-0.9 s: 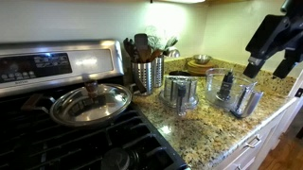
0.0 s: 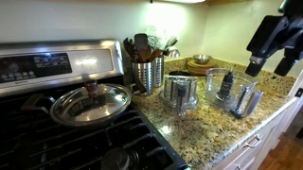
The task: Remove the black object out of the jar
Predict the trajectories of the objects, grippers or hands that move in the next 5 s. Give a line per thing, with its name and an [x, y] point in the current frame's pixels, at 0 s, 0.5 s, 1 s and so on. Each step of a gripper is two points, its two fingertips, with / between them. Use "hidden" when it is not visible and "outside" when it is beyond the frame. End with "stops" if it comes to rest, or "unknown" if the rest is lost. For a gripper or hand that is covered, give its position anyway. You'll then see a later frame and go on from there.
gripper: [277, 73]/[252, 74] [271, 58]/[249, 61] [258, 61]/[239, 65] [257, 62]/[238, 65] [257, 62]/[237, 63] [246, 67]/[228, 68] [242, 72]/[224, 72] [240, 75]/[223, 76] [239, 78]/[222, 78] [234, 80]/[225, 80] [233, 80]/[225, 80]

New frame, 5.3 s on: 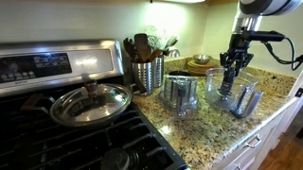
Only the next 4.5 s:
black food processor blade: [228, 83] [233, 69] [234, 58] [232, 60] [228, 74] [223, 93] [217, 105] [213, 110] stops
gripper: [235, 76]/[226, 76] [242, 62]/[233, 62] [244, 48]/[236, 48] [239, 45]/[230, 45] [239, 64]/[228, 65] [233, 84]/[223, 85] [225, 97]/[215, 98] [221, 102]/[211, 103] [225, 95]/[206, 95] [234, 81]/[211, 81]

